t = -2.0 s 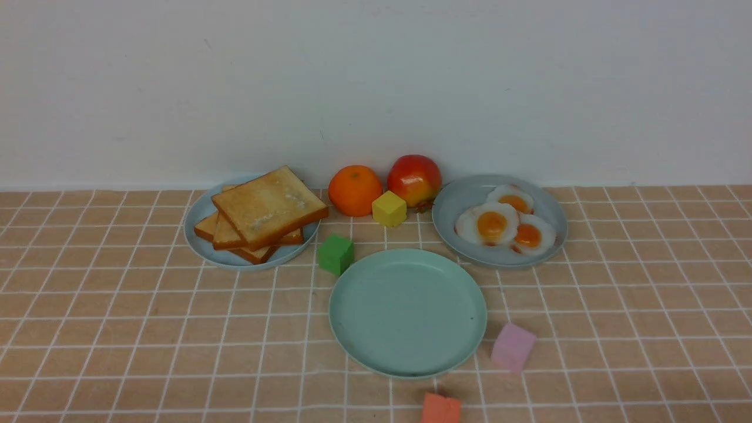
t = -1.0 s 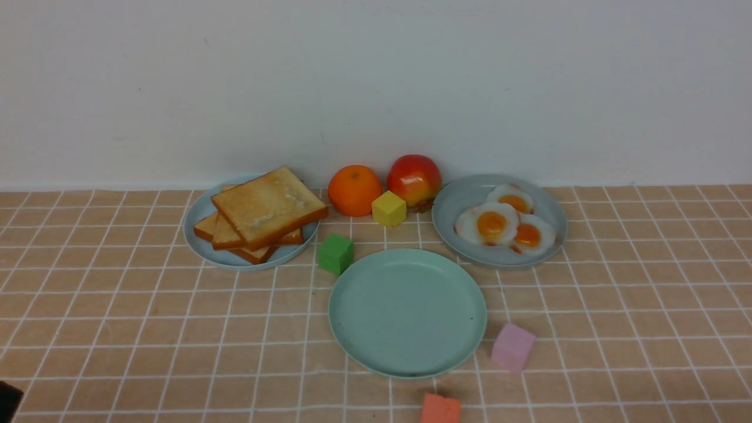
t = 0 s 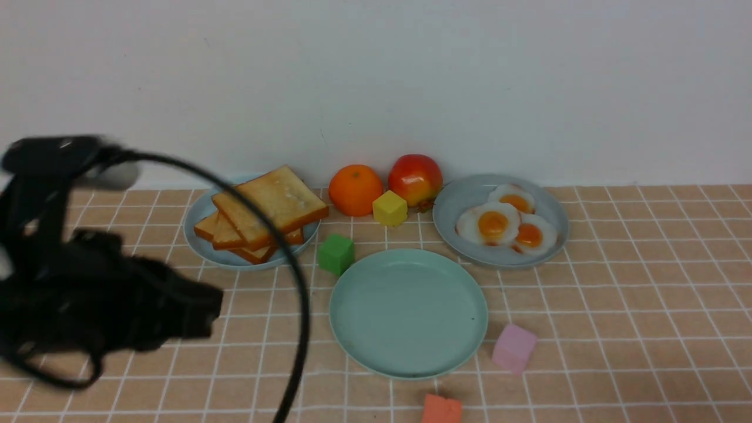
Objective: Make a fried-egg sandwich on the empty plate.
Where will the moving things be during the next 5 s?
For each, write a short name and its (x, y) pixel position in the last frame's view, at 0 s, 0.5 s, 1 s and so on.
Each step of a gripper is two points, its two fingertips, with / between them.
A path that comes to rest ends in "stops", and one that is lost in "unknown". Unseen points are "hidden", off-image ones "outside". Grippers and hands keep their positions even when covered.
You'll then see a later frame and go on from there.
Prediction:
robot's left gripper: (208, 306)/(208, 306) (255, 246)/(255, 246) (278, 212)/(292, 225) (276, 200)/(292, 223) (278, 200)/(294, 218) (282, 195)/(299, 212) (281, 201)/(295, 219) (284, 200)/(300, 218) (282, 199)/(299, 220) (285, 201)/(295, 211) (300, 188)/(306, 194)

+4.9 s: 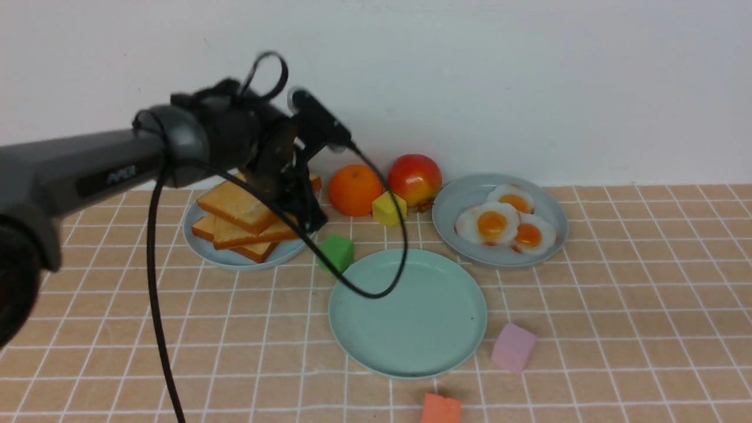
toast slice: (260, 199) (355, 263) (401, 294) (407, 298) stops
fried egg: (488, 224) (488, 224) (488, 224) (488, 224) (488, 224) (488, 224) (488, 224) (488, 224) (490, 217) (477, 223) (431, 256)
robot's left gripper: (288, 193)/(293, 199) (413, 271)/(419, 279) (437, 297)/(442, 304) (430, 295)/(450, 321) (419, 135)/(424, 138) (234, 256)/(234, 256) (202, 293)/(202, 293) (202, 301)/(202, 301) (202, 307)/(202, 307) (192, 349)/(193, 349) (168, 367)/(170, 368)
robot's right gripper: outside outside outside outside (626, 273)/(658, 274) (531, 213)/(564, 218) (500, 197)/(528, 203) (490, 203)/(517, 210) (495, 210)/(510, 214) (511, 160)/(516, 162) (434, 241)/(439, 242)

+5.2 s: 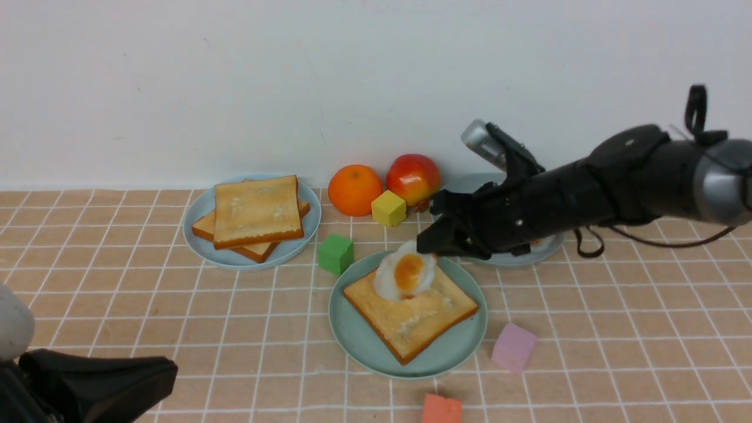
fried egg: (405, 273) (408, 296) (414, 311) (414, 311) (414, 311) (414, 311) (414, 311) (414, 311) (414, 311) hidden hidden
toast slice: (257, 211) (257, 211) (257, 211) (257, 211) (257, 211) (257, 210) (258, 204) (286, 205) (392, 280) (406, 289) (415, 295)
robot's left gripper: (165, 373)/(166, 375) (163, 375)/(166, 378) (258, 349)/(258, 349) (248, 217)/(248, 217) (233, 215)/(248, 238) (240, 219)/(253, 245) (247, 231)/(251, 239) (281, 200)/(287, 206) (406, 301)/(412, 309) (420, 314)/(425, 321) (422, 307)/(438, 328)
robot's right gripper: (420, 245)/(425, 247) (415, 271)/(437, 279) (592, 233)/(604, 232) (728, 273)/(739, 272) (750, 286)/outside (740, 284)/outside (737, 284)/(750, 282) outside outside outside outside

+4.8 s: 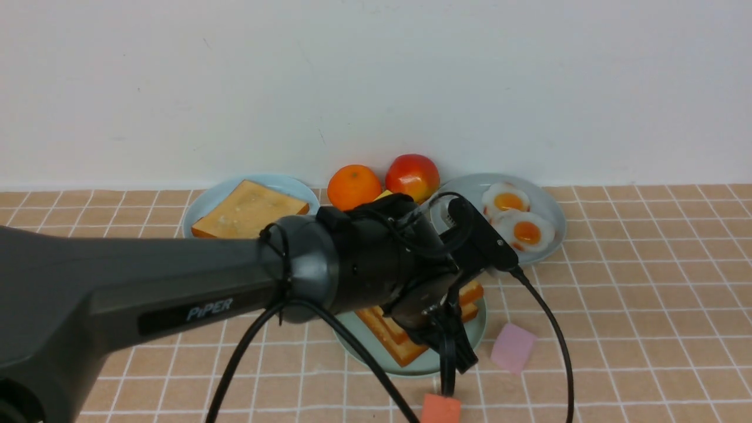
robot's left gripper: (425, 312)/(433, 323) (422, 303)/(439, 324) (364, 196)/(364, 196) (195, 390)/(195, 390) (182, 405)/(182, 405) (182, 406)/(182, 406) (182, 408)/(182, 408) (181, 410)/(182, 411) (100, 359)/(100, 359) outside outside

